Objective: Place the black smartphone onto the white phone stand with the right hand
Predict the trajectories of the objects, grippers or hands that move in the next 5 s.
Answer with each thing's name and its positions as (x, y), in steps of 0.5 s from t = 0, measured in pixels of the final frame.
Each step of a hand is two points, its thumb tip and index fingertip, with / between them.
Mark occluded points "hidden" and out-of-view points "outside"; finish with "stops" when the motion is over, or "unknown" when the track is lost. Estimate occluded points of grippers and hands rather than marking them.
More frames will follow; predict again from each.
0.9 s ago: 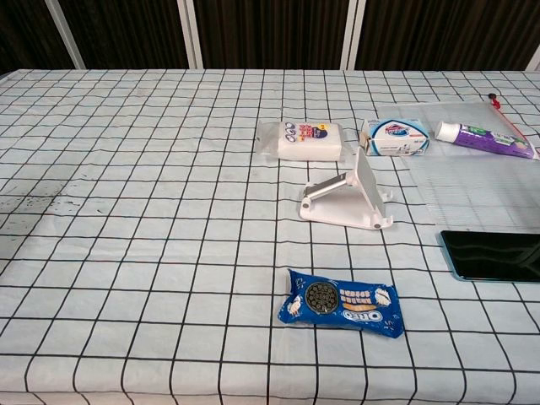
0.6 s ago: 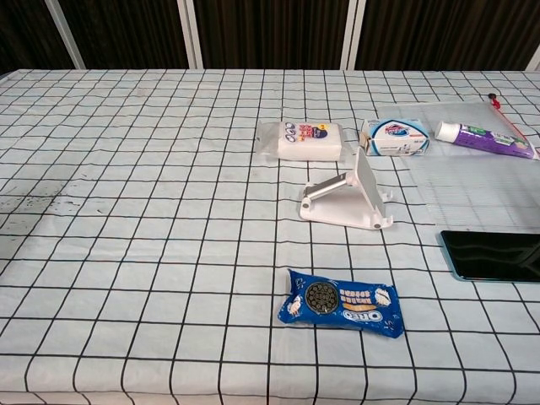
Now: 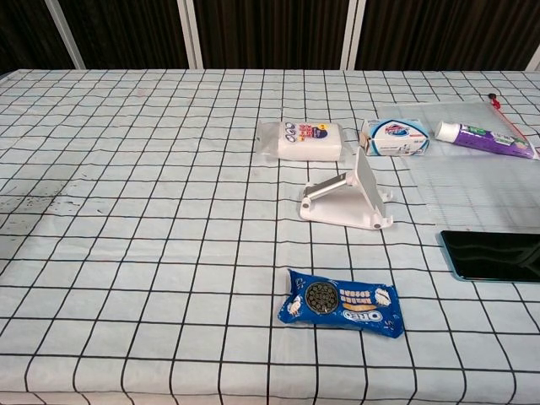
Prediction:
black smartphone: (509, 256) (509, 256) (509, 256) (509, 256) (509, 256) (509, 256) (509, 255) (509, 255) (505, 250) (494, 201) (450, 135)
right robot hand: outside (538, 257)/(526, 163) (537, 279)/(489, 190) (519, 288)/(475, 203) (516, 289)/(477, 208) (509, 283)/(476, 214) (508, 282)/(478, 220) (508, 282)/(483, 226) (504, 276)/(480, 222) (492, 225)/(478, 172) (445, 146)/(439, 107)

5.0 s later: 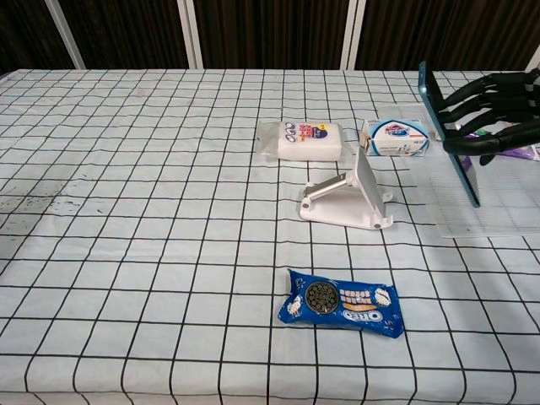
black smartphone: (450, 135) (404, 121) (384, 129) (372, 146) (370, 153) (369, 157) (369, 159) (366, 161) (362, 160) (359, 160) (357, 159)
right robot hand: (445, 146)/(439, 107) (400, 127)/(400, 90) (381, 139)/(380, 100) (367, 154)/(368, 116) (364, 162)/(366, 124) (363, 166)/(366, 129) (363, 168)/(366, 130) (362, 172)/(365, 133) outside outside outside

